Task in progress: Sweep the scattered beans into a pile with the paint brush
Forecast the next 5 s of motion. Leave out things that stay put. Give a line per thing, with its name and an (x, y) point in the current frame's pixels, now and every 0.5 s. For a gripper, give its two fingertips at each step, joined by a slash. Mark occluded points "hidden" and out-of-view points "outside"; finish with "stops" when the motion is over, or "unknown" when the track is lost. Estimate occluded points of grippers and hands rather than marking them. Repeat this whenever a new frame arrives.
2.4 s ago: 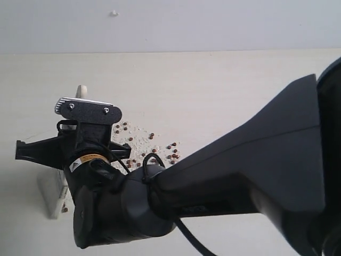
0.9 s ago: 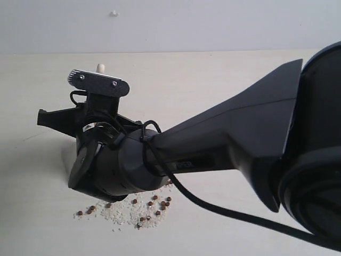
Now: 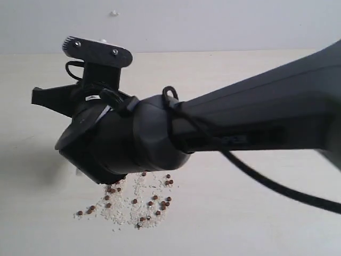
wide wooden paint brush: (87, 118) (92, 138) (97, 158) (108, 163) (109, 180) (108, 210) (108, 252) (122, 238) (127, 202) (120, 171) (125, 164)
brown beans and white grains: (132, 175) (133, 175) (134, 175) (136, 175) (136, 175) (136, 175) (136, 175) (136, 175) (136, 175) (136, 170) (135, 167)
robot's right gripper: (89, 87)/(97, 88) (38, 148)/(48, 147) (83, 151)/(91, 150) (105, 134)/(113, 132) (45, 135)/(54, 129) (88, 198)/(93, 186) outside (91, 242)/(89, 230) (100, 194)/(101, 187) (97, 160)/(98, 155) (90, 152)/(90, 146)

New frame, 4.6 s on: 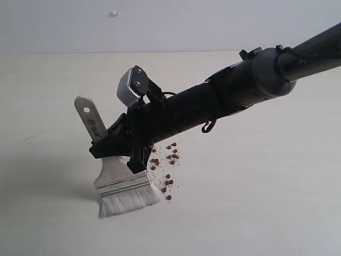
wide wooden paint brush: (118, 166) (127, 163) (136, 160) (145, 157) (137, 123) (177, 66) (186, 90) (147, 126) (126, 123) (119, 100) (109, 104)
brown beans and white grains: (135, 169) (135, 166) (134, 164) (133, 161) (131, 160) (131, 160) (131, 160) (129, 162) (125, 167) stops
robot's right gripper: (93, 154)/(95, 148) (100, 163)/(99, 156) (140, 172)/(138, 167) (123, 146)/(121, 142) (114, 109)/(114, 105) (157, 36)/(161, 33) (179, 74)/(184, 71) (128, 106)/(134, 103) (107, 68)/(114, 64) (101, 69)/(106, 64) (83, 108)/(86, 102)

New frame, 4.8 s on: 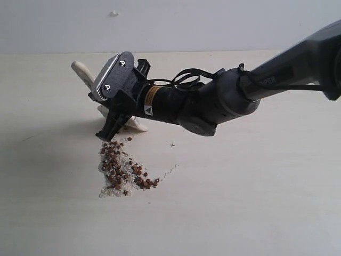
wide wooden paint brush: (112, 103) (104, 105) (159, 112) (160, 131) (158, 118) (159, 106) hidden (162, 139) (139, 139) (123, 124) (94, 121)
brown beans and white grains: (124, 168) (123, 170) (123, 171) (123, 171) (123, 171) (123, 171) (123, 171) (121, 171) (118, 172) stops
robot's right gripper: (91, 96)/(95, 90) (77, 110)/(80, 104) (143, 88)/(147, 83) (144, 115)/(149, 111) (141, 97)/(147, 96) (162, 61)/(168, 59) (195, 70)/(203, 67) (162, 115)/(169, 113) (131, 114)/(139, 113) (126, 104)/(133, 103) (92, 72)/(100, 70)

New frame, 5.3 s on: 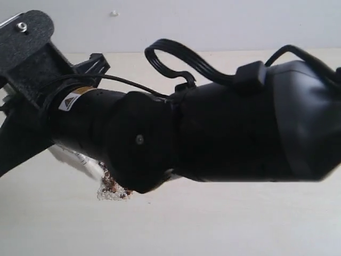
wide wooden paint brush: (53, 136) (96, 73) (224, 55) (241, 118) (200, 166) (200, 174) (197, 178) (200, 181) (200, 184) stops
robot's right gripper: (12, 99)/(21, 92) (62, 45)/(69, 37) (212, 22)/(218, 21) (220, 96)/(226, 96) (183, 135)/(189, 137) (183, 141)/(188, 143) (179, 151)/(183, 153) (179, 147)/(189, 151) (212, 91)/(218, 92) (273, 50)/(273, 50) (269, 82)/(269, 82)

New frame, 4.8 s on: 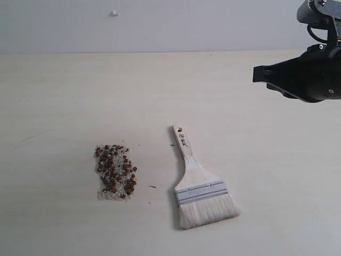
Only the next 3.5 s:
robot's right gripper: (269, 82)/(269, 82) (271, 77)/(272, 77) (340, 65)/(340, 65) outside outside outside outside outside

